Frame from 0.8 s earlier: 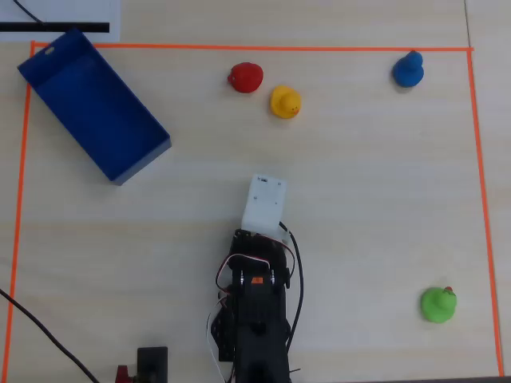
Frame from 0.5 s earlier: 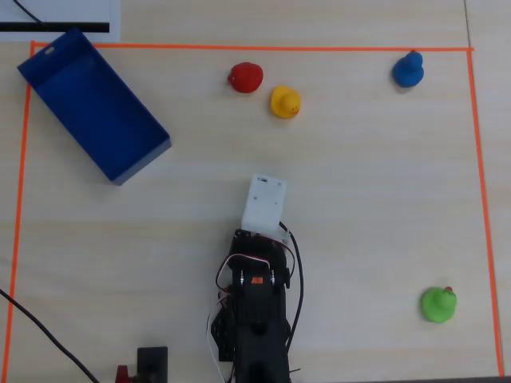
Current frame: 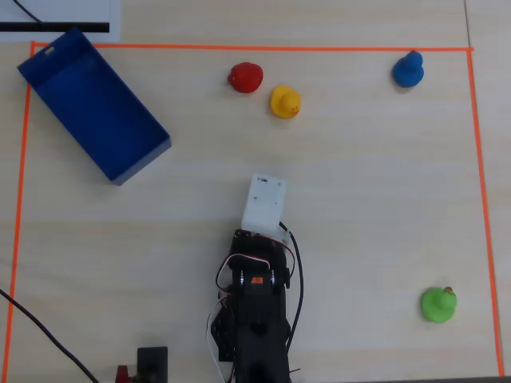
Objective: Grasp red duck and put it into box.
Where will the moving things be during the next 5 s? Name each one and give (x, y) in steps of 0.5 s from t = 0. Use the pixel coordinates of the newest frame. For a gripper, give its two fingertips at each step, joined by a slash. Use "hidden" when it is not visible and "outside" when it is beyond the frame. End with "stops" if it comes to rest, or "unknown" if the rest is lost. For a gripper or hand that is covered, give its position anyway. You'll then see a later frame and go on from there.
gripper: (255, 236)/(248, 235) (255, 236)/(248, 235) (255, 236)/(248, 235) (254, 237)/(254, 237) (260, 205)/(252, 204) (271, 106)/(241, 103) (244, 85)/(214, 86) (250, 63)/(223, 65) (260, 58)/(234, 59) (257, 63)/(231, 64) (250, 60)/(244, 59)

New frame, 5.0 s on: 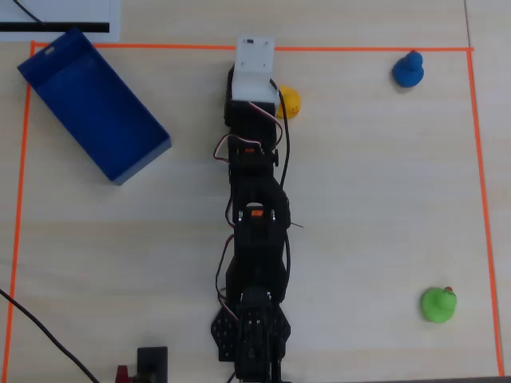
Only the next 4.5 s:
red rubber duck: hidden (142, 98) (119, 94) (96, 90) (73, 85) (81, 86) (86, 87) stops
gripper: (250, 60)/(244, 59) (135, 100)/(129, 98) (95, 124)/(89, 121) (84, 115)/(53, 105) (163, 52)/(163, 52) (226, 106)/(226, 106) (240, 152)/(240, 152) (241, 212)/(241, 212) (250, 236)/(246, 235) (250, 236)/(245, 234)

